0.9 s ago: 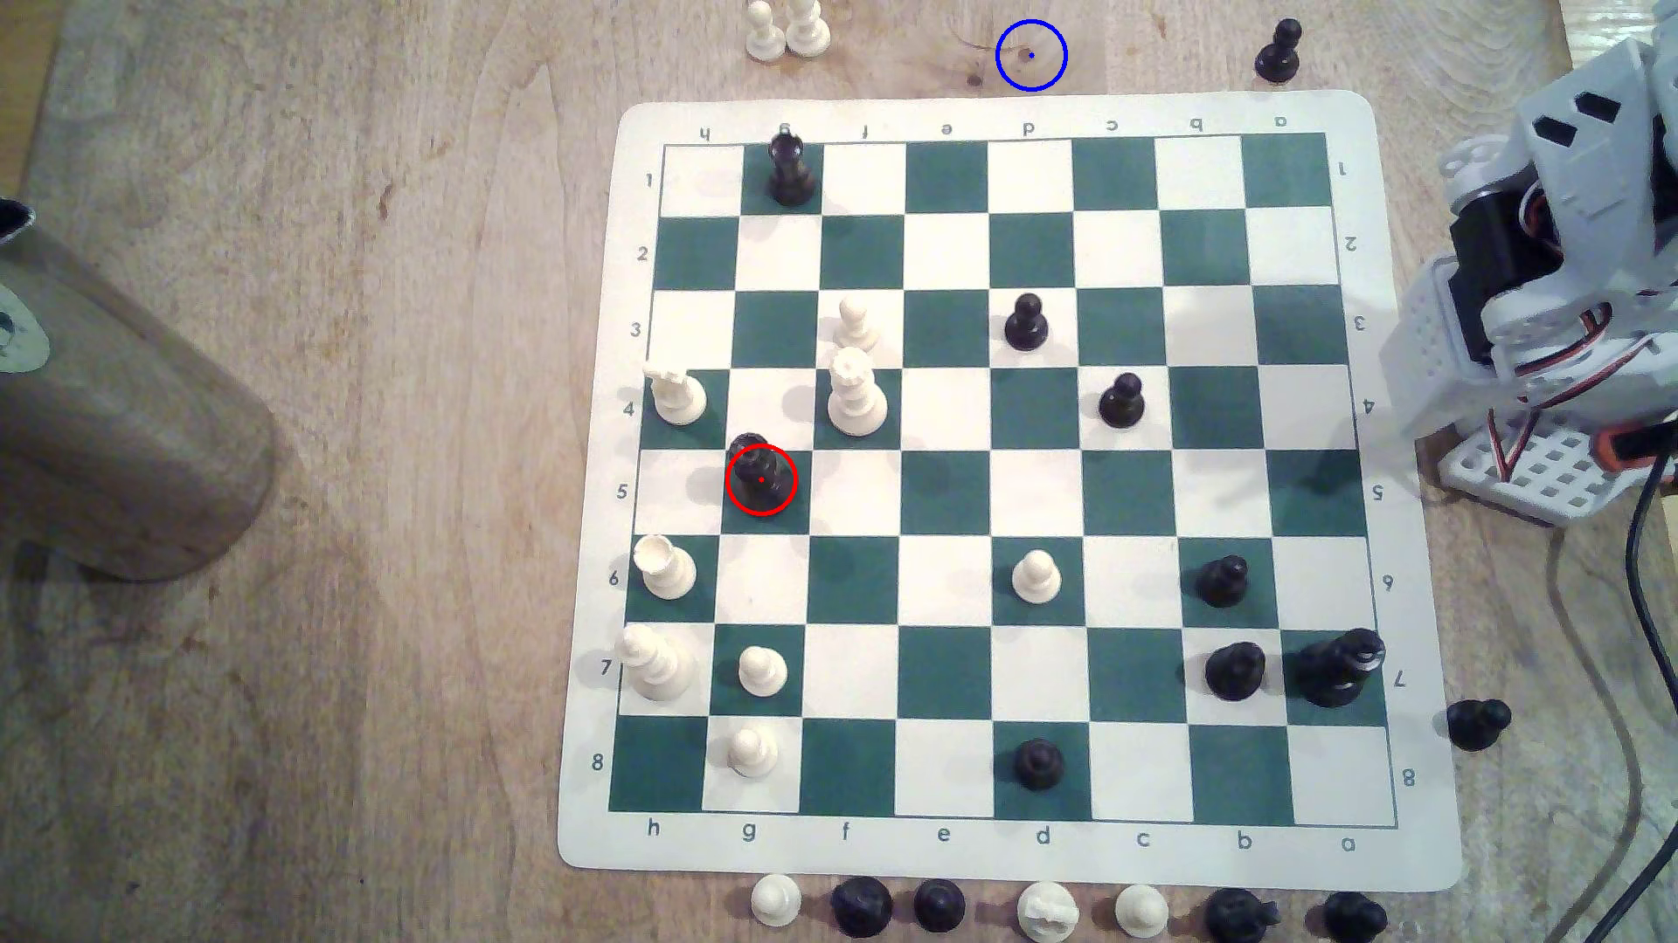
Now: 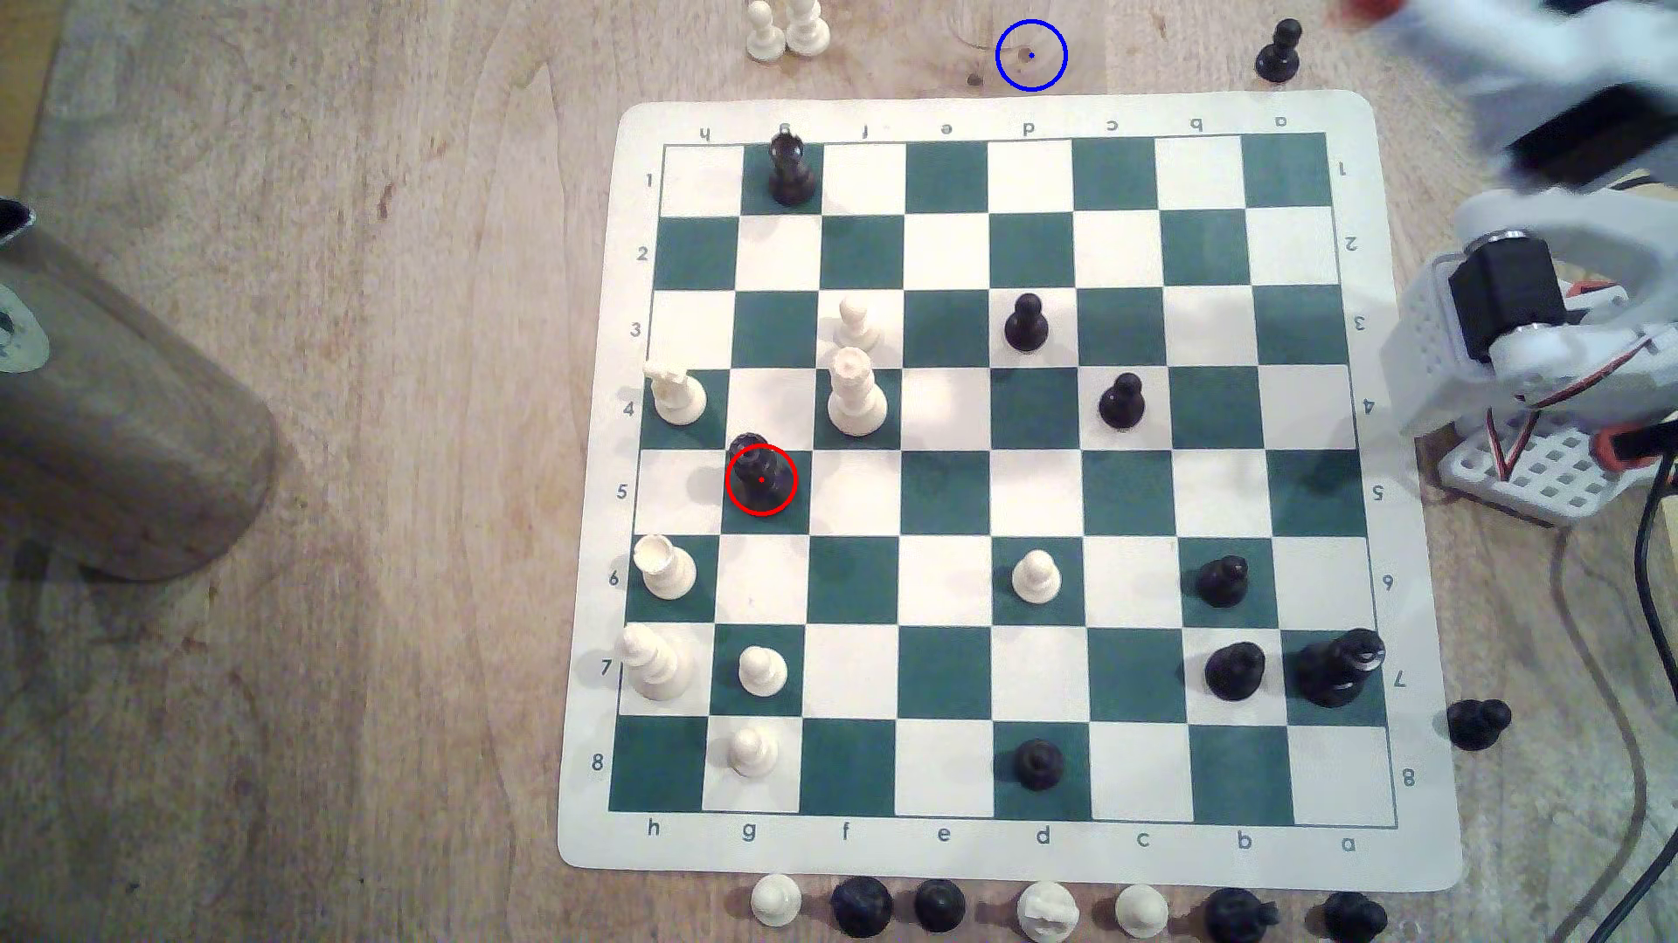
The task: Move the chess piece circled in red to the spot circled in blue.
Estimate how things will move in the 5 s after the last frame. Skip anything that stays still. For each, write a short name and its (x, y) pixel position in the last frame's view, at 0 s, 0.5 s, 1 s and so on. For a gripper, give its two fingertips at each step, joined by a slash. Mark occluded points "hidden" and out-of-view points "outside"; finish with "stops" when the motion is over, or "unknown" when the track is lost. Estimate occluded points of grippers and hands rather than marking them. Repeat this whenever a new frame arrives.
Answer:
black chess piece: (760, 471) (760, 471) (760, 471) (760, 471) (760, 471) (760, 471) (760, 471) (760, 471) (763, 474) (809, 380) (936, 145)
gripper: (1247, 44)/(1246, 37) (1087, 358)/(1078, 329) (938, 446)/(924, 387) (788, 456)/(788, 400) (747, 460)/(749, 398) (744, 473)/(747, 412) (740, 469)/(742, 414) (740, 469)/(742, 429) (742, 474)/(743, 449) (771, 400)/(771, 372) (942, 91)/(951, 69)

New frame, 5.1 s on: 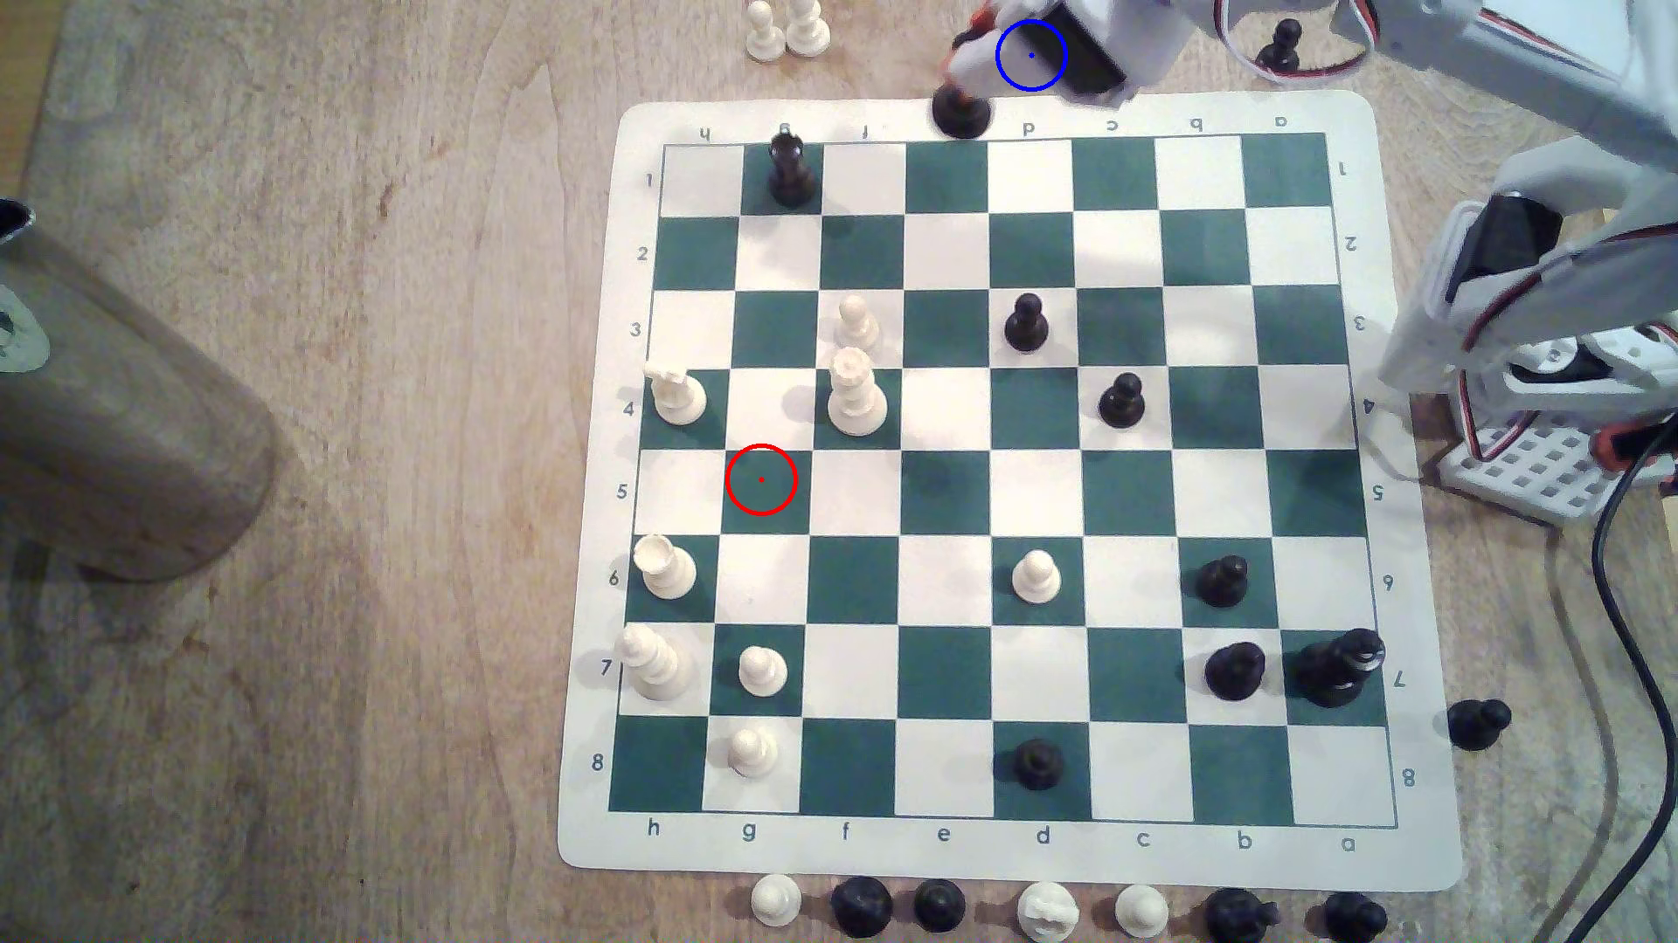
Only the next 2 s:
black chess piece: (965, 92) (1014, 52) (1034, 44) stops
gripper: (961, 66)/(971, 45) outside (1008, 4)/outside (1002, 12)/outside (1003, 17)/outside

